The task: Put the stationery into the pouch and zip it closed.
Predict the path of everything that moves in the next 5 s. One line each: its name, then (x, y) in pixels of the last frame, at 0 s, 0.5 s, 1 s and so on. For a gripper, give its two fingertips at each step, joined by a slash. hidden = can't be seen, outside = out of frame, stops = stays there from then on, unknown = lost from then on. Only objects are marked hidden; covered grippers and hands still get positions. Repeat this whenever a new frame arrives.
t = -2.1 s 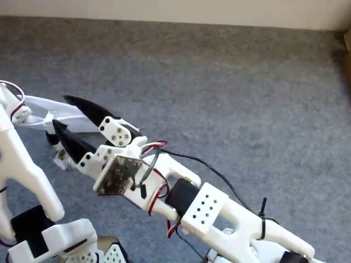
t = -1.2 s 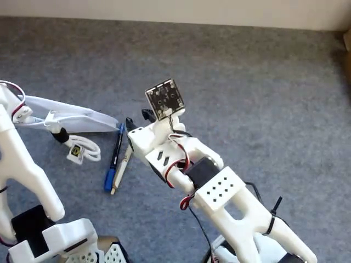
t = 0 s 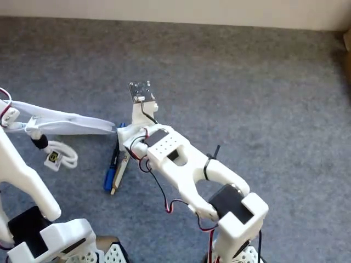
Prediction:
white mesh zipper pouch: (57, 121) (57, 121) (57, 121) (57, 121) (57, 121) (57, 121) (57, 121) (57, 121) (57, 121) (62, 120) (75, 117)
beige pen: (123, 164) (123, 164) (139, 170) (145, 172) (150, 174) (155, 176) (155, 174) (151, 165) (133, 131) (119, 102) (117, 85)
left gripper: (12, 122)/(10, 112) (12, 122)/(10, 112) (12, 122)/(10, 112) (12, 122)/(10, 112) (12, 122)/(10, 112) (12, 122)/(10, 112) (12, 122)/(10, 112) (12, 122)/(10, 112) (12, 122)/(10, 112) (20, 118)/(18, 108) (41, 110)/(40, 100)
right gripper: (121, 152)/(136, 147) (122, 155)/(136, 151) (133, 153)/(141, 151) (136, 154)/(144, 151) (139, 155)/(146, 152) (142, 156)/(149, 152) (139, 150)/(146, 146) (134, 140)/(142, 135) (120, 110)/(129, 104) (109, 85)/(118, 79) (110, 70)/(120, 64)

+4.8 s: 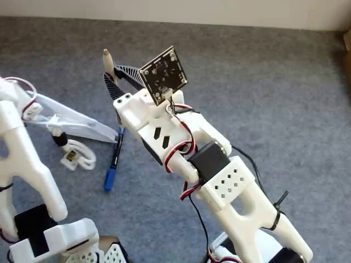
white mesh zipper pouch: (70, 119) (83, 115) (78, 117) (83, 119) (80, 117) (77, 115) (70, 115) (72, 119) (68, 118) (61, 117) (55, 111)
beige pen: (114, 89) (121, 78) (90, 89) (63, 115) (65, 112) (66, 109) (66, 108) (63, 109) (49, 103) (46, 98) (46, 98)
left gripper: (31, 112)/(31, 102) (56, 106)/(54, 96) (56, 111)/(54, 101) (58, 112)/(55, 102) (50, 110)/(47, 100) (42, 107)/(39, 97) (30, 106)/(26, 96) (32, 110)/(29, 100) (33, 112)/(30, 102) (18, 110)/(16, 101) (10, 109)/(8, 99)
right gripper: (106, 74)/(115, 67) (116, 65)/(128, 59) (88, 81)/(101, 74) (59, 110)/(72, 100) (57, 108)/(68, 98) (54, 106)/(64, 96) (53, 106)/(64, 95) (50, 107)/(60, 98) (34, 101)/(43, 92) (31, 98)/(41, 87) (31, 97)/(42, 87)

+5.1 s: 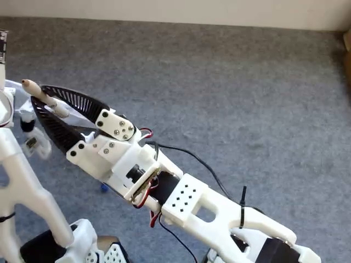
white mesh zipper pouch: (54, 109) (69, 119) (73, 121) (73, 122) (73, 122) (73, 122) (74, 122) (74, 121) (74, 121) (74, 121) (70, 121)
beige pen: (46, 99) (51, 97) (37, 114) (39, 115) (41, 113) (42, 111) (46, 111) (53, 115) (60, 118) hidden hidden
left gripper: (8, 108)/(7, 99) (30, 118)/(28, 108) (35, 119)/(33, 109) (35, 119)/(33, 109) (35, 119)/(33, 109) (35, 119)/(33, 109) (35, 119)/(33, 109) (36, 119)/(34, 109) (37, 119)/(35, 110) (37, 119)/(35, 110) (32, 120)/(30, 110)
right gripper: (31, 98)/(42, 87) (39, 97)/(50, 86) (23, 115)/(34, 104) (22, 113)/(31, 102) (25, 110)/(33, 100) (27, 109)/(35, 99) (30, 108)/(39, 97) (34, 107)/(45, 94) (39, 107)/(51, 91) (43, 104)/(56, 86) (67, 83)/(80, 68)

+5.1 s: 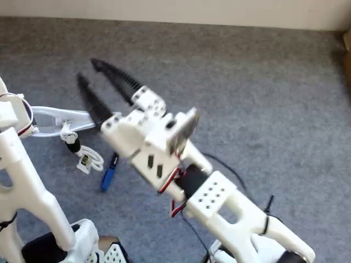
white mesh zipper pouch: (69, 121) (52, 130) (48, 129) (46, 128) (46, 128) (47, 128) (52, 126) (66, 122) (94, 115) (99, 108) (91, 108)
beige pen: hidden hidden hidden hidden hidden hidden hidden (61, 130) (85, 121) hidden hidden
blue and black marker: (116, 158) (116, 158) (116, 158) (116, 158) (116, 158) (119, 158) (135, 160) (152, 160) (179, 174) (192, 192) (196, 200)
left gripper: (30, 121)/(27, 111) (18, 141)/(13, 133) (12, 142)/(8, 133) (10, 142)/(5, 134) (10, 142)/(5, 134) (11, 142)/(7, 133) (18, 139)/(14, 130) (36, 133)/(32, 124) (67, 118)/(66, 108) (71, 107)/(69, 97) (61, 107)/(59, 97)
right gripper: (78, 74)/(91, 60) (99, 61)/(115, 51) (114, 111)/(131, 105) (118, 138)/(133, 134) (116, 139)/(130, 136) (120, 138)/(131, 136) (129, 137)/(137, 135) (143, 135)/(151, 133) (172, 147)/(181, 144) (184, 165)/(192, 163) (186, 175)/(195, 172)

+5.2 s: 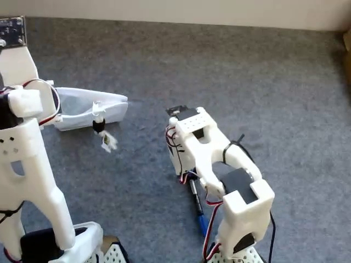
blue and black marker: (197, 203) (185, 175) (163, 150) (129, 97) (94, 94) (84, 94) (78, 96) hidden hidden hidden hidden
right gripper: (187, 178)/(195, 175) (176, 150)/(185, 147) (154, 126)/(164, 122) (125, 79)/(139, 74) (92, 80)/(108, 75) (85, 83)/(102, 80) (77, 85)/(90, 81) (78, 97)/(92, 91) (82, 111)/(97, 102) (87, 125)/(102, 113) (86, 134)/(100, 121)

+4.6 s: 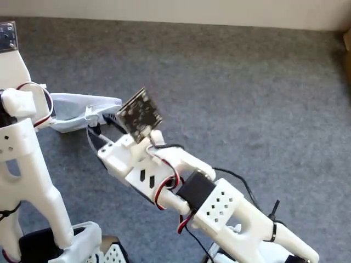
white mesh zipper pouch: (83, 112) (83, 112) (83, 112) (83, 112) (83, 112) (83, 111) (89, 111) (111, 115) (139, 117) (156, 108) (163, 108)
blue and black marker: hidden hidden hidden hidden hidden hidden hidden (95, 116) (118, 116) hidden hidden
left gripper: (52, 111)/(49, 101) (52, 111)/(49, 101) (52, 111)/(49, 101) (52, 111)/(49, 101) (52, 111)/(49, 101) (52, 111)/(49, 101) (57, 110)/(55, 100) (81, 110)/(81, 100) (114, 107)/(116, 97) (140, 96)/(143, 87) (160, 94)/(163, 85)
right gripper: (88, 128)/(103, 115) (85, 135)/(99, 122) (83, 133)/(96, 121) (84, 130)/(96, 119) (85, 131)/(97, 120) (84, 128)/(96, 120) (98, 133)/(108, 127) (129, 148)/(139, 142) (149, 152)/(158, 146) (162, 149)/(172, 143) (165, 149)/(174, 143)

